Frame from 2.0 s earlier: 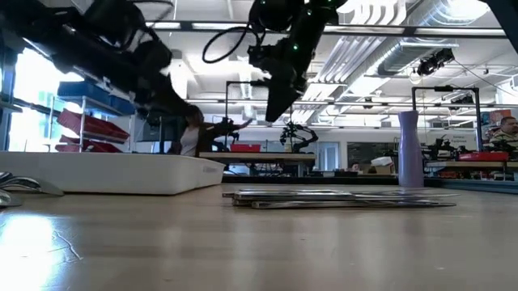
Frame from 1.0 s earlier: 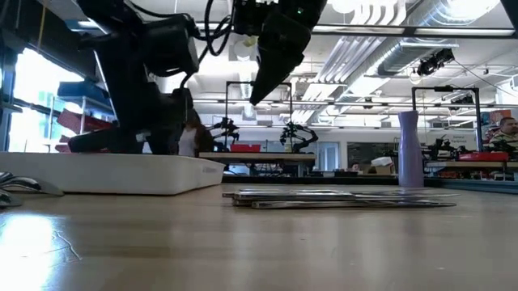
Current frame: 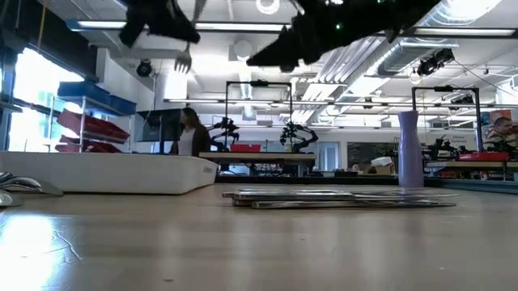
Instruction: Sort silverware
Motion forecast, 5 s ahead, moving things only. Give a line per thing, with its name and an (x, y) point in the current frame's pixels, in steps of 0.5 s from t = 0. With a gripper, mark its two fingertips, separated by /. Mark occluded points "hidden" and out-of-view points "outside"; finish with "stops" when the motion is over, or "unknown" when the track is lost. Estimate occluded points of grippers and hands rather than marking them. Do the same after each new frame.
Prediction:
silver fork: (192, 30) (202, 33) (207, 37) (207, 43) (200, 82) (189, 139) (193, 150) hidden hidden hidden hidden
robot's left gripper: (201, 39)/(201, 39) (217, 44)/(217, 44) (217, 44)/(217, 44) (209, 55)/(209, 56) (164, 77)/(163, 82) (150, 67)/(152, 71) (145, 66)/(146, 70) (144, 67)/(146, 70) (143, 69)/(145, 73) (143, 70)/(144, 74) (137, 80)/(138, 83)
robot's right gripper: (247, 62)/(248, 62) outside outside (211, 11)/(211, 11) (204, 51)/(204, 51) (185, 128)/(185, 128) (190, 143)/(190, 143) (200, 158)/(206, 146) (189, 134)/(199, 119) (209, 160)/(217, 149) (229, 129)/(224, 130)

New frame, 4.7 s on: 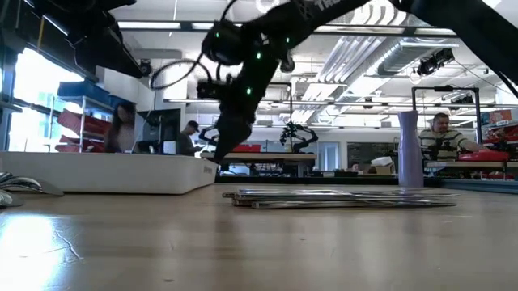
silver table knife: (344, 196) (344, 196) (344, 196) (344, 196) (344, 196) (344, 196) (355, 199) (359, 188) (268, 114) (184, 122) hidden
robot's left gripper: (143, 70)/(144, 74) (137, 80)/(137, 83) (197, 45)/(196, 44) (252, 27)/(252, 24) (308, 137)/(307, 139) (304, 179)/(301, 188) (294, 203)/(293, 212) (293, 196)/(293, 197) (281, 99)/(282, 99) (151, 113)/(151, 113) (150, 160)/(150, 160)
robot's right gripper: (216, 156)/(220, 145) (269, 137)/(259, 137) (377, 160)/(345, 157) (376, 149)/(363, 138) (441, 21)/(428, 37) (483, 24)/(455, 46) (481, 24)/(453, 45) (483, 22)/(454, 45) (497, 25)/(461, 50) (495, 17)/(458, 43) (492, 19)/(455, 43)

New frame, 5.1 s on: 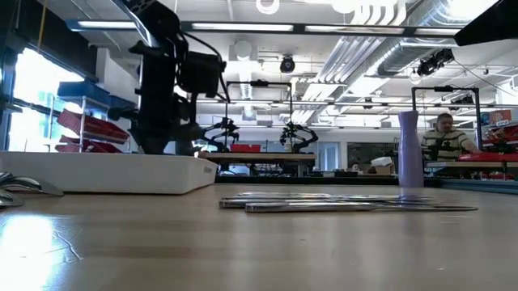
silver table knife: (359, 208) (359, 208) (359, 208) (359, 208) (359, 208) (357, 207) (356, 207) (356, 207) (349, 208) (338, 209) (348, 210)
robot's left gripper: (154, 165)/(155, 166) (161, 153)/(172, 156) (271, 105)/(272, 94) (281, 190)/(285, 195) (286, 233)/(288, 237) (294, 204)/(294, 204) (295, 191)/(297, 194) (271, 207)/(279, 223) (270, 251)/(271, 252) (283, 163)/(284, 163) (251, 207)/(262, 218)
robot's right gripper: (495, 17)/(457, 42) (504, 14)/(461, 43) outside outside outside outside outside outside outside outside outside/(488, 0)

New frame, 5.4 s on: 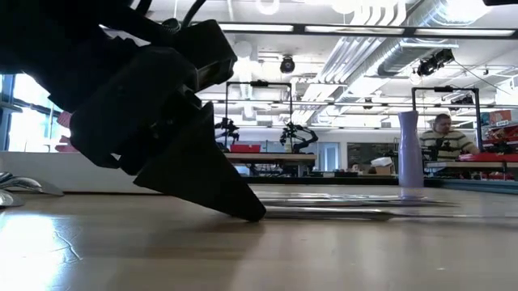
silver table knife: (379, 214) (374, 214) (373, 213) (374, 212) (376, 212) (370, 211) (367, 211) (372, 210) stops
robot's left gripper: (250, 214)/(260, 222) (273, 232)/(279, 245) (290, 254)/(291, 257) (290, 218)/(290, 218) (261, 239)/(261, 239) (260, 240)/(260, 240) (261, 238)/(261, 238) stops
robot's right gripper: outside outside outside outside/(470, 67) outside/(462, 190) outside/(468, 213) (500, 247)/(483, 239) (506, 217)/(505, 217) outside/(496, 180) outside (514, 168)/(498, 223)

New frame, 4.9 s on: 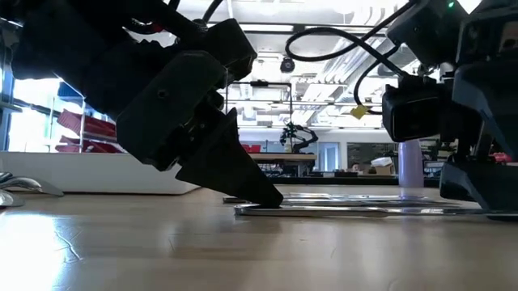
silver table knife: (376, 212) (376, 212) (378, 210) (371, 213) (363, 215) (360, 217) (361, 219) (363, 219) (363, 219) (365, 219) (372, 217)
robot's left gripper: (259, 236)/(259, 236) (261, 230)/(261, 230) (266, 220)/(266, 220) (265, 219)/(265, 219) (234, 239)/(234, 239) (232, 232)/(232, 232) (239, 159)/(239, 159) (292, 153)/(292, 155) (359, 230)/(359, 233) outside (438, 286)/(438, 286)
robot's right gripper: outside/(505, 224) outside/(516, 242) outside/(516, 249) (496, 211)/(489, 241) outside outside/(493, 234) outside/(509, 247) outside/(470, 206) outside/(507, 214) outside/(504, 263) outside/(503, 283)

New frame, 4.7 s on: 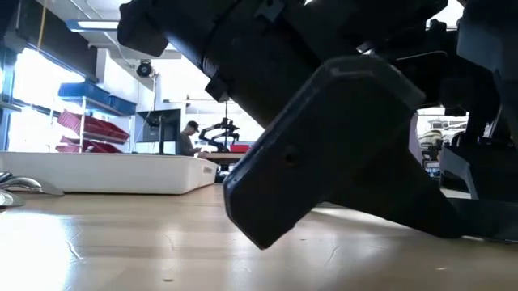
silver table knife: (366, 218) (376, 216) (366, 213) (362, 214) (359, 214) (341, 211) (212, 167) (168, 63) (166, 136) hidden hidden
robot's left gripper: outside (450, 276)/(450, 276) (359, 125)/(360, 127) (303, 195)/(299, 210) (265, 236)/(262, 242) (245, 234)/(245, 234) (141, 172)/(141, 172) (145, 70)/(145, 70) (164, 147)/(164, 147) (159, 167)/(162, 167) (172, 141)/(185, 139)
robot's right gripper: outside/(493, 270) (511, 276)/(505, 283) (513, 285)/(513, 285) outside (510, 271)/(510, 271) outside/(488, 232) (507, 107)/(472, 99) (445, 15)/(445, 17) (442, 5)/(440, 11) (447, 9)/(443, 15) (473, 41)/(460, 41)

